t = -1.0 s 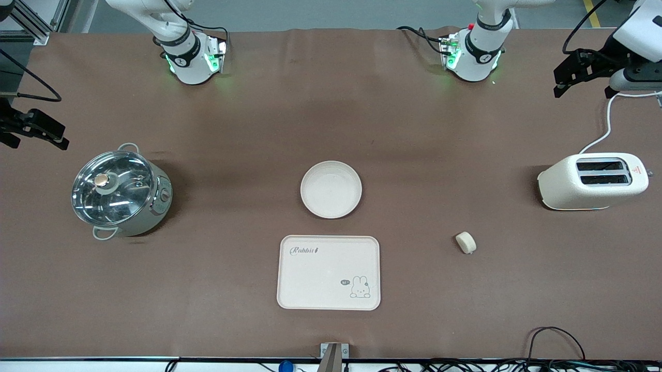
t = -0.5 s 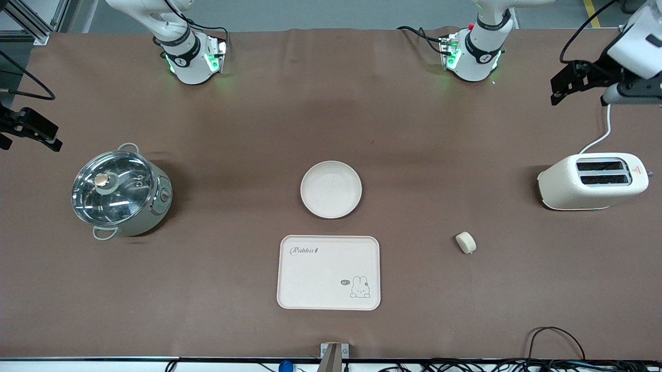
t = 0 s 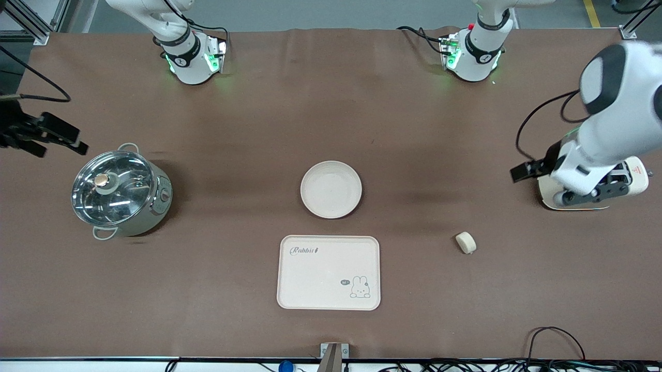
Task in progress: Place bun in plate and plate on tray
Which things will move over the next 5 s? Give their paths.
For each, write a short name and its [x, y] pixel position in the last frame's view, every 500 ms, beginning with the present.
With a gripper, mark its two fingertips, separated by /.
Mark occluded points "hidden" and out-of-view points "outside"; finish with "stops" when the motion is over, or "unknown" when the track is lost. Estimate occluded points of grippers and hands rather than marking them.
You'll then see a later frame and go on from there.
small white bun: [465, 243] [465, 243] [465, 243] [460, 242] [417, 233] [347, 205] [328, 193] [325, 195] [325, 195] [321, 211] [315, 235]
round cream plate: [331, 189] [331, 189] [331, 189] [331, 189] [331, 189] [331, 189] [332, 189] [333, 190] [335, 191] [332, 207] [328, 231]
robot's left gripper: [516, 178]/[552, 171] [479, 220]/[503, 206] [457, 243]/[475, 227] [458, 247]/[468, 239] [412, 235]/[414, 234] [340, 201]/[342, 199] [328, 197]/[338, 187] [334, 209]/[352, 188] [331, 209]/[350, 188] [396, 212]/[422, 190] [536, 163]/[577, 151]
robot's right gripper: [46, 153]/[84, 151] [159, 178]/[193, 174] [232, 204]/[260, 201] [275, 196]/[300, 194] [287, 187]/[311, 184] [299, 189]/[314, 187] [304, 191]/[309, 190] [306, 192]/[308, 192] [306, 193]/[308, 192] [306, 199]/[308, 198] [297, 229]/[298, 229]

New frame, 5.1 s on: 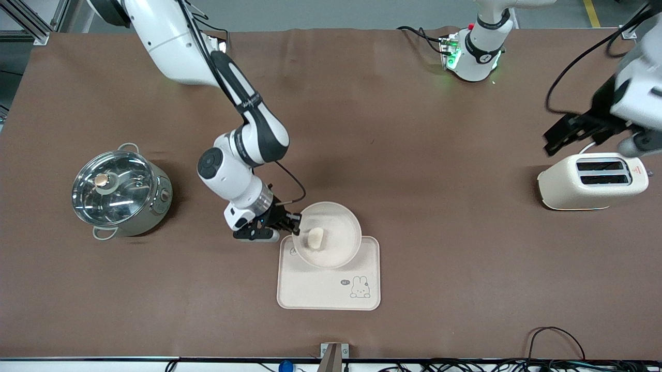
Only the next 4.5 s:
small white bun: [314, 239] [323, 256] [323, 267] [316, 273] stops
round cream plate: [327, 235] [335, 252] [335, 264] [329, 271] stops
robot's left gripper: [549, 153]/[592, 143] [571, 107]/[618, 101] [550, 85]/[594, 83] [551, 86]/[595, 84] [553, 88]/[596, 85] [551, 90]/[595, 87] [553, 89]/[597, 87] stops
robot's right gripper: [296, 234]/[298, 234] [307, 251]/[309, 251] [306, 260]/[307, 260] [299, 267]/[300, 268] [289, 272]/[300, 273] [283, 276]/[307, 277] [270, 265]/[295, 266] [211, 245]/[242, 243] [129, 207]/[164, 207] [66, 177]/[103, 178]

